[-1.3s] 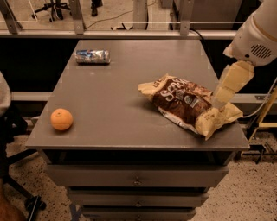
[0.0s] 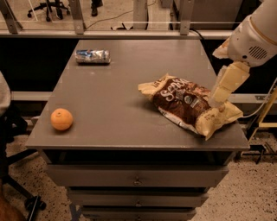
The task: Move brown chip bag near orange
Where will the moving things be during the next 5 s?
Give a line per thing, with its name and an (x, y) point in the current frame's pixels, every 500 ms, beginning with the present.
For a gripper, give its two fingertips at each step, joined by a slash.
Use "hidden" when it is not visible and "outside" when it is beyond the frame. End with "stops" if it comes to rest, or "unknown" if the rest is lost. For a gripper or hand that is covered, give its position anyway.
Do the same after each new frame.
brown chip bag: (190, 105) (190, 105) (190, 105) (190, 105) (189, 105) (189, 103) (187, 96) (184, 85) (175, 81) (161, 76) (150, 73)
robot gripper: (213, 105)/(214, 55) (202, 104)/(205, 57) (187, 106)/(193, 64) (183, 107)/(188, 74) (179, 109)/(184, 84) (176, 107)/(181, 90) (176, 98)/(180, 86) (175, 84)/(179, 74) (167, 80)/(171, 70) (155, 75)/(159, 65) (144, 72)/(148, 62)

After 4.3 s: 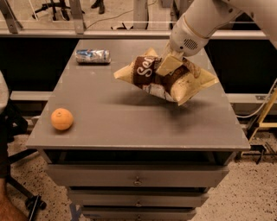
brown chip bag: (165, 77) (154, 74) (142, 71) (132, 69) (122, 70) (109, 72) (95, 74) (90, 78) (85, 81) (82, 85) (79, 89)
robot gripper: (159, 76)/(163, 66) (148, 73)/(152, 63) (137, 70)/(141, 60) (126, 68)/(130, 58) (116, 69)/(120, 59) (103, 71)/(106, 61) (90, 73)/(93, 63) (85, 77)/(89, 66) (80, 80)/(84, 70) (78, 84)/(81, 74) (75, 88)/(78, 78)

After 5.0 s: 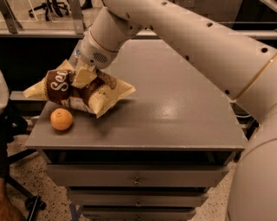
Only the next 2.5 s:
brown chip bag: (79, 89) (79, 90) (79, 92) (78, 96) stops
robot gripper: (75, 88)/(78, 78) (75, 89)/(78, 79) (74, 91)/(77, 79) (75, 104)/(76, 67) (82, 101)/(84, 53) (89, 95)/(92, 43)

